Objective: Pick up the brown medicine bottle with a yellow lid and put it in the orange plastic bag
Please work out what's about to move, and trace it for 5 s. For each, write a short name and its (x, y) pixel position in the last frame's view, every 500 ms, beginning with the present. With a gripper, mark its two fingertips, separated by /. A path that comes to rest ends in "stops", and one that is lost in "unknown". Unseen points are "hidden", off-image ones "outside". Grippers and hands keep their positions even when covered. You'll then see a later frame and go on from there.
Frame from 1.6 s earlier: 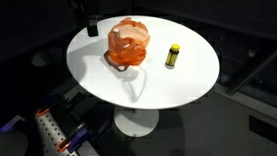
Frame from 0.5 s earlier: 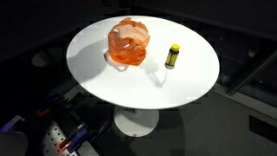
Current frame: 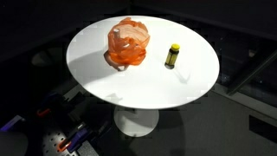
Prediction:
brown medicine bottle with yellow lid: (173, 55) (173, 55) (173, 55) (173, 55) (173, 55) (173, 55) (173, 55) (173, 55) (174, 55) (175, 55) (175, 47)
black two-finger robot gripper: outside outside (169, 1)/(192, 4) (166, 6)/(189, 13) (167, 14)/(188, 21) (168, 23)/(187, 31) (168, 32)/(187, 40) (170, 39)/(186, 46) (172, 41)/(184, 47) (174, 44)/(182, 48) (174, 36)/(182, 40)

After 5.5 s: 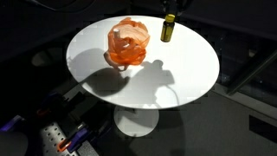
brown medicine bottle with yellow lid: (168, 28) (145, 18) (136, 20) (139, 27) (143, 32) (146, 41) (146, 44) stops
black two-finger robot gripper: (166, 15)/(175, 19) (142, 5)/(151, 8) (132, 9)/(142, 12) (135, 16)/(145, 19) (139, 22)/(148, 25) (142, 33)/(151, 35) (142, 37)/(152, 39) (140, 37)/(155, 41) (137, 32)/(155, 37) (131, 19)/(149, 24) (123, 11)/(141, 17)

